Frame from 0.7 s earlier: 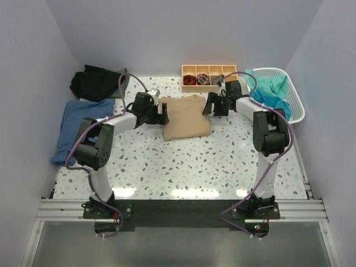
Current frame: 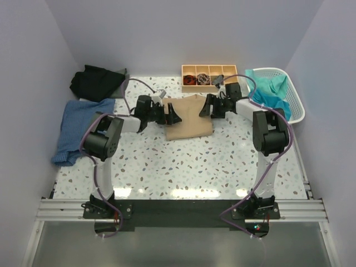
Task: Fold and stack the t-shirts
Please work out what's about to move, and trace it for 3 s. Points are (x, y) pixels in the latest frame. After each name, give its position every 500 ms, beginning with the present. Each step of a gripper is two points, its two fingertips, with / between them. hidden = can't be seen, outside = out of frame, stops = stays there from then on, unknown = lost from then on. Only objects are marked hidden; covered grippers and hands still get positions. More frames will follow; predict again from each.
folded tan t-shirt: (188, 117) (194, 116) (181, 101) (146, 76) (108, 78) (96, 83) (91, 86)
robot's left gripper: (170, 119)/(181, 120) (187, 122)/(188, 122) (173, 96)/(174, 96) (140, 67)/(141, 67) (88, 65)/(89, 65) (66, 68)/(85, 68) (98, 43)/(120, 45)

